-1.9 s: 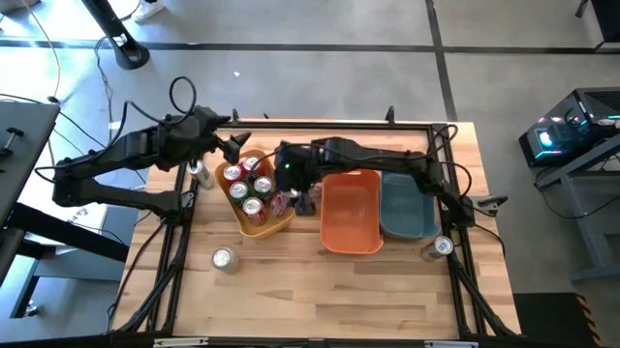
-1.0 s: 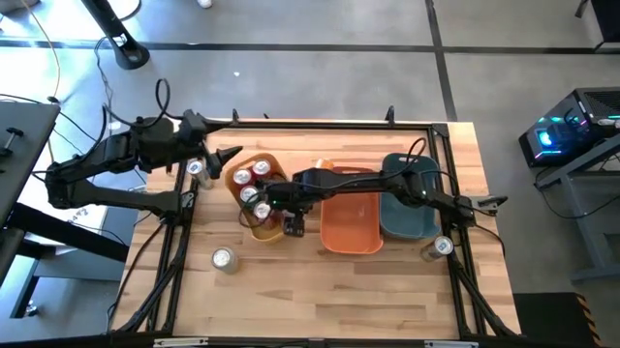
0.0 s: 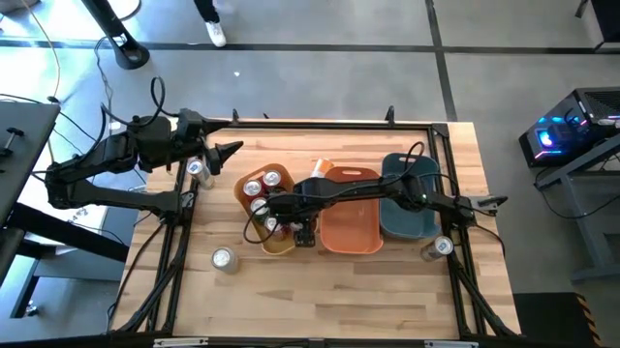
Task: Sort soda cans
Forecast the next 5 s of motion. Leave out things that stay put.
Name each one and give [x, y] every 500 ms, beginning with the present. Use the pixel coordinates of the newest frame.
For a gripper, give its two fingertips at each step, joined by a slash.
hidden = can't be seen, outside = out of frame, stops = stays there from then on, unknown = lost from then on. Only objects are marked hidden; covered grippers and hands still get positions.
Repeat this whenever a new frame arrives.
robot's left gripper: [230, 123]/[243, 142] [230, 123]/[243, 142] [229, 122]/[242, 142] [234, 140]/[249, 158] [238, 141]/[253, 159] [246, 137]/[259, 155] [247, 137]/[260, 157] [248, 137]/[260, 156] [248, 138]/[260, 156] [252, 141]/[265, 159] [253, 141]/[266, 159]
robot's right gripper: [301, 234]/[301, 212] [303, 230]/[302, 207] [308, 218]/[308, 194] [319, 164]/[329, 141] [331, 180]/[338, 156] [381, 230]/[395, 210] [430, 244]/[454, 235] [433, 249]/[455, 238] [432, 245]/[454, 234] [427, 253]/[447, 243] [427, 254]/[444, 246]

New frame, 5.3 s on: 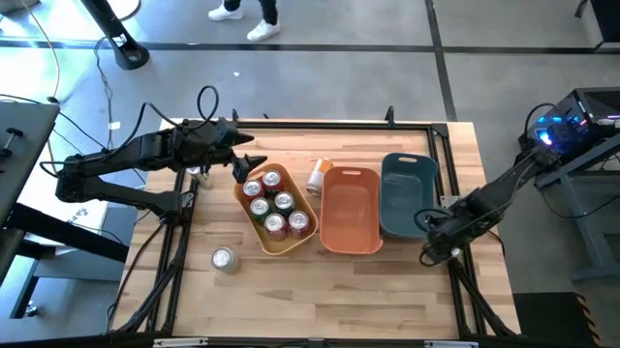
slim silver and blue can: [448, 252] [414, 229] [380, 206] [357, 191] [350, 190] [347, 192] [350, 193] [355, 198] [351, 196] hidden [322, 146]
orange and white can: [320, 177] [320, 177] [320, 177] [320, 177] [318, 176] [313, 172] [308, 167] [303, 162] [304, 162] [307, 165] [310, 168]
robot's left gripper: [254, 139]/[267, 157] [255, 137]/[267, 156] [255, 138]/[268, 157] [254, 140]/[266, 159] [254, 140]/[266, 159] [254, 141]/[266, 161] [252, 143]/[264, 163] [252, 141]/[264, 160] [251, 139]/[263, 158] [258, 135]/[269, 154] [308, 124]/[311, 147]
robot's right gripper: [439, 257]/[450, 250] [382, 227]/[390, 221] [362, 194]/[371, 182] [356, 192]/[361, 180] [353, 194]/[362, 179] [349, 194]/[360, 179] [343, 199]/[348, 182] [350, 204]/[354, 189] [341, 196]/[343, 185] [338, 182]/[342, 170] [315, 148]/[326, 137]

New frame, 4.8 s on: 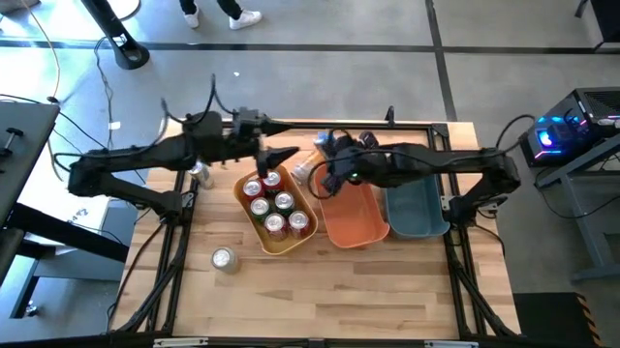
slim silver and blue can: [326, 147] [316, 144] [305, 140] [312, 147] [330, 160] [345, 171] hidden hidden hidden hidden hidden
robot's left gripper: [293, 127]/[299, 148] [314, 127]/[315, 149] [314, 126]/[314, 147] [314, 131]/[315, 143] [323, 127]/[325, 140] [354, 163]/[359, 172] [356, 169]/[361, 179] [356, 175]/[361, 188] stops
robot's right gripper: [326, 162]/[335, 152] [308, 146]/[319, 135] [296, 150]/[306, 139] [296, 156]/[311, 138] [342, 145]/[362, 127] [358, 149]/[378, 133] [354, 163]/[375, 156] [341, 178]/[363, 171] [342, 182]/[362, 177] [342, 182]/[357, 178] [362, 179]/[375, 175]

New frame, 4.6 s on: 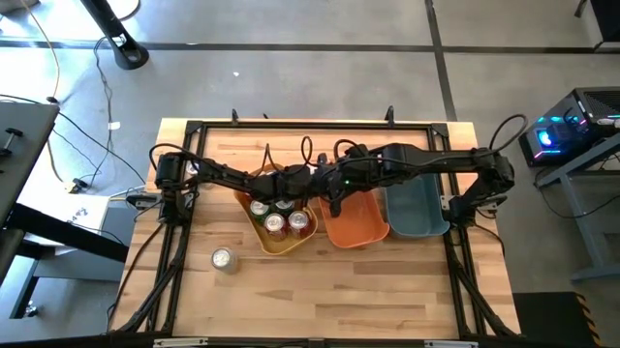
robot's left gripper: [356, 175]/[361, 190] [351, 171]/[356, 193] [322, 157]/[328, 179] [304, 139]/[310, 162] [302, 137]/[308, 160] [291, 128]/[298, 151] [236, 116]/[246, 136] [200, 158]/[216, 172] [191, 154]/[210, 163] [183, 167]/[203, 169] [186, 166]/[206, 167]
robot's right gripper: [343, 182]/[356, 178] [365, 177]/[378, 172] [358, 179]/[370, 172] [354, 188]/[364, 181] [353, 191]/[363, 184] [349, 191]/[366, 180] [355, 191]/[371, 177] [358, 169]/[378, 156] [348, 175]/[365, 161] [347, 181]/[362, 166] [344, 181]/[359, 166]

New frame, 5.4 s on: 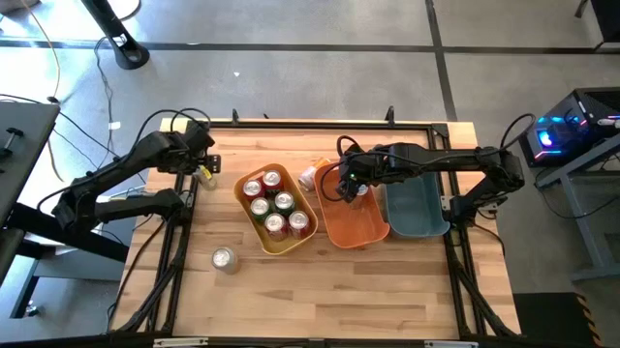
slim silver and blue can: [202, 175] [203, 175] [216, 157] [246, 118] [323, 137] [335, 157] [332, 176] [330, 189] stops
robot's left gripper: [188, 168]/[208, 168] [193, 167]/[209, 168] [203, 159]/[217, 160] [227, 106]/[238, 108] [310, 120]/[318, 128] [316, 142]/[321, 155] [327, 168]/[330, 181] [330, 179]/[332, 193] [332, 179]/[334, 195] [333, 168]/[335, 184] [312, 143]/[319, 156]
robot's right gripper: [343, 181]/[358, 166] [344, 181]/[359, 167] [351, 172]/[367, 158] [366, 160]/[383, 149] [362, 168]/[375, 156] [376, 160]/[388, 146] [376, 159]/[389, 145] [376, 159]/[389, 146] [370, 165]/[383, 151] stops

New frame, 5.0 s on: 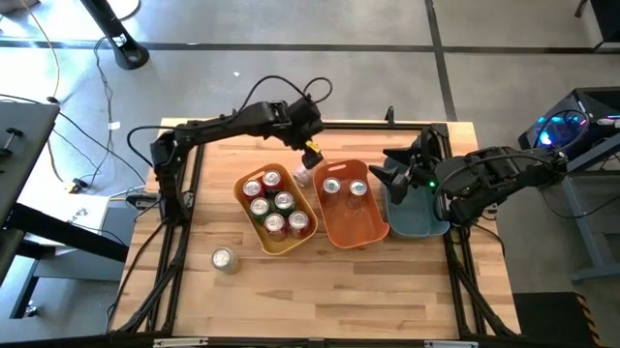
orange and white can: [309, 170] [310, 171] [311, 171] [312, 171] [310, 167] [311, 162] [314, 159] [317, 158] [317, 156] [316, 152] [319, 164]
robot's left gripper: [312, 143]/[319, 156] [310, 153]/[317, 164] [309, 155]/[321, 171] [303, 155]/[314, 172] [295, 148]/[309, 165] [302, 145]/[310, 165] [300, 150]/[310, 168] [300, 160]/[309, 172] [298, 163]/[304, 173] [298, 151]/[304, 162] [299, 152]/[302, 167]
robot's right gripper: [369, 167]/[382, 152] [369, 162]/[383, 148] [368, 163]/[381, 150] [364, 168]/[377, 154] [364, 168]/[377, 154] [363, 167]/[377, 154] [363, 167]/[377, 154] [363, 166]/[377, 153] [363, 167]/[377, 153] [363, 167]/[377, 153] [358, 159]/[373, 145]

